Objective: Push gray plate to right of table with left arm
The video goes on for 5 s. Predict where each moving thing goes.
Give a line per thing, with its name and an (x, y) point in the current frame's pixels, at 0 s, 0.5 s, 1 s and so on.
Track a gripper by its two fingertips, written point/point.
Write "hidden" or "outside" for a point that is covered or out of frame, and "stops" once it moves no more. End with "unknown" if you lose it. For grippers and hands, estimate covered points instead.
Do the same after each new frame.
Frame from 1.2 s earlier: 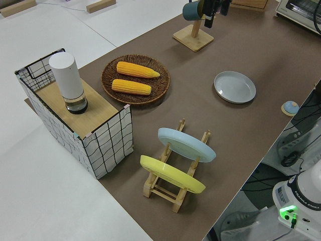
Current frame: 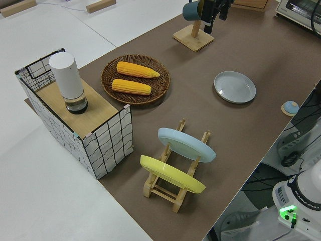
gray plate: (235, 87) (235, 87) (235, 87) (235, 87) (235, 87) (235, 87) (233, 86) (231, 84) (230, 83) (233, 79) (240, 70)
black robot gripper: (207, 33)/(222, 20) (218, 56)/(230, 42) (223, 72)/(233, 59) (224, 84)/(234, 70) (224, 91)/(233, 77) (223, 98)/(231, 84) (223, 99)/(230, 88) (223, 97)/(227, 91) (223, 97)/(226, 92) (228, 92)/(230, 88) (237, 83)/(239, 79)

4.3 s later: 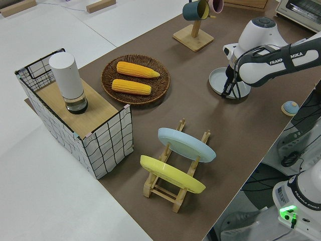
gray plate: (230, 83) (237, 74) (244, 66) (250, 59) (252, 58) (255, 58) stops
black robot gripper: (223, 96)/(226, 92) (233, 87)/(235, 83) (242, 78)/(244, 74) (250, 71)/(252, 66) (254, 72)/(255, 64) (257, 73)/(257, 62) (258, 71)/(257, 59) (250, 60)/(250, 49) (233, 44)/(237, 33) (220, 39)/(227, 28) (207, 35)/(217, 22)

